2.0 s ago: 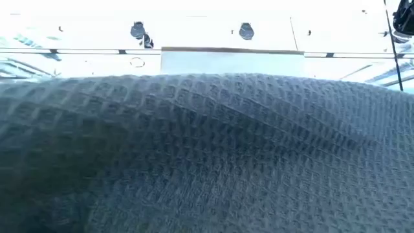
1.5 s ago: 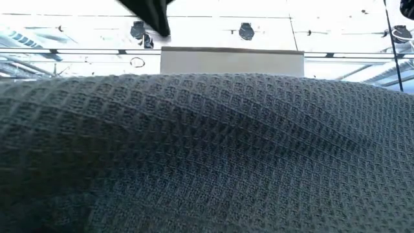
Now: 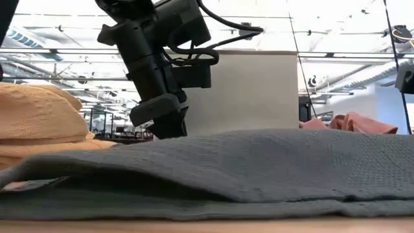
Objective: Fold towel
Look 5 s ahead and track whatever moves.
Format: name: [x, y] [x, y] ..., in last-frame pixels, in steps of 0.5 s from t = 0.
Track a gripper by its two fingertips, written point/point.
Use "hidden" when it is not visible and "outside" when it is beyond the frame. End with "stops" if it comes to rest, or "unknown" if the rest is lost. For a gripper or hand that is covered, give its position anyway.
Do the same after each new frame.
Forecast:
gray waffle towel: [233, 176] [233, 176] [233, 176] [228, 180] [219, 183] [217, 186] [214, 185] [218, 186] [224, 188] stops
left gripper: [176, 153]/[181, 151] [207, 133]/[212, 131] [249, 102]/[255, 98] [255, 138]/[260, 135] [249, 161]/[254, 158] [268, 143]/[275, 136] [226, 161]/[234, 156] [150, 168]/[159, 163] [70, 169]/[80, 163] [19, 175]/[28, 167] [0, 183]/[5, 170]
right gripper: outside [384, 118]/[397, 128] [377, 120]/[399, 124] [403, 140]/[410, 146] [413, 144]/[413, 150] [384, 134]/[410, 137] [365, 156]/[391, 161] [353, 137]/[381, 139] [342, 106]/[374, 103] [332, 91]/[365, 86] [327, 88]/[358, 82]

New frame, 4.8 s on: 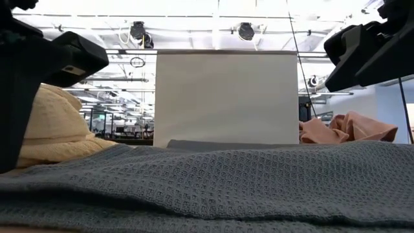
gray waffle towel: [226, 188] [226, 188] [226, 188] [239, 187] [257, 167] [245, 151] [245, 152] [246, 154] [246, 155] [246, 171] [262, 116]
left gripper: [0, 180]/[8, 170] [0, 187]/[1, 170] [0, 196]/[2, 179] [31, 192]/[65, 173] [118, 76]/[127, 67] [113, 60]/[124, 50] [119, 84]/[128, 76] [124, 109]/[133, 102] [125, 107]/[135, 101] [92, 99]/[107, 91] [143, 38]/[152, 31]
right gripper: [327, 89]/[359, 83] [326, 86]/[356, 79] [325, 85]/[356, 78] [327, 86]/[356, 78] [327, 149]/[359, 157] [313, 149]/[349, 151] outside outside outside outside outside

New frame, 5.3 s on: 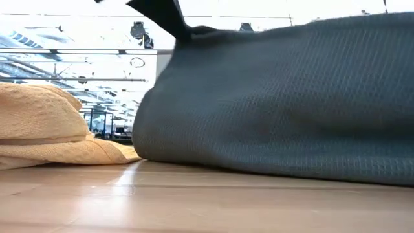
gray waffle towel: [291, 105] [288, 133] [285, 145] [285, 150] [285, 151] [285, 151] [285, 154] [285, 156] [274, 158] [269, 160] [268, 160]
left gripper: [183, 41]/[190, 37] [191, 87]/[197, 85] [197, 105]/[202, 103] [201, 109]/[206, 107] [235, 110]/[239, 107] [294, 101]/[300, 97] [308, 126]/[314, 122] [308, 160]/[314, 157] [297, 170]/[303, 167] [303, 174]/[310, 171] [330, 149]/[336, 144]

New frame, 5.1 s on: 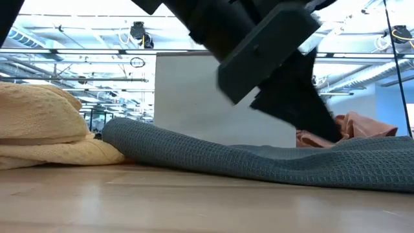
gray waffle towel: [268, 160] [269, 160] [271, 160] [274, 156] [276, 157] [276, 157] [276, 158] [272, 159] [262, 161] [259, 161] [255, 161]
left gripper: [336, 142]/[342, 137] [367, 118]/[375, 111] [369, 118]/[377, 111] [373, 124]/[381, 118] [365, 156]/[372, 151] [364, 164]/[371, 159] [314, 162]/[320, 159] [290, 162]/[296, 159] [285, 162]/[291, 160] [286, 154]/[292, 151] [349, 122]/[356, 116]
right gripper: outside [384, 117]/[392, 126] [382, 132]/[390, 137] [375, 130]/[382, 134] [378, 134]/[384, 141] [388, 114]/[406, 117] outside outside outside outside outside

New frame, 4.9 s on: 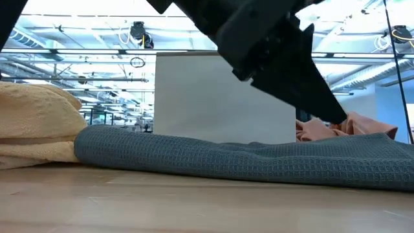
gray waffle towel: [255, 161] [255, 161] [254, 160] [254, 160] [272, 147] [282, 138] [284, 139] [279, 149] [268, 161] stops
left gripper: [340, 124]/[347, 118] [386, 116]/[393, 109] [375, 135]/[381, 129] [364, 153]/[370, 149] [368, 150]/[374, 146] [326, 126]/[332, 122] [252, 84]/[258, 79] [218, 88]/[224, 84] [225, 86]/[232, 82] [246, 78]/[254, 73] [293, 113]/[301, 107]
right gripper: outside outside outside outside outside outside outside [326, 68]/[341, 75] [300, 94]/[334, 110] [318, 102]/[346, 116] [317, 118]/[344, 122]

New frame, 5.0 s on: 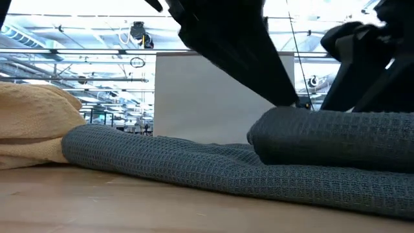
gray waffle towel: [268, 161] [264, 165] [262, 166] [262, 166] [262, 166] [301, 159] [317, 159] [317, 159] [318, 159] [321, 158] [327, 154]
left gripper: [293, 113]/[301, 107] [299, 141]/[310, 135] [301, 157]/[314, 152] [301, 166]/[313, 161] [300, 174]/[313, 170] [327, 120]/[335, 113] [220, 148]/[234, 138] [177, 159]/[203, 139] [170, 181]/[193, 156] [187, 172]/[198, 159] [202, 150]/[208, 140]
right gripper: [317, 118]/[344, 122] [295, 124]/[312, 130] [315, 132]/[326, 139] [364, 142]/[370, 151] [413, 151]/[413, 162] [413, 146]/[413, 155] outside outside outside outside outside

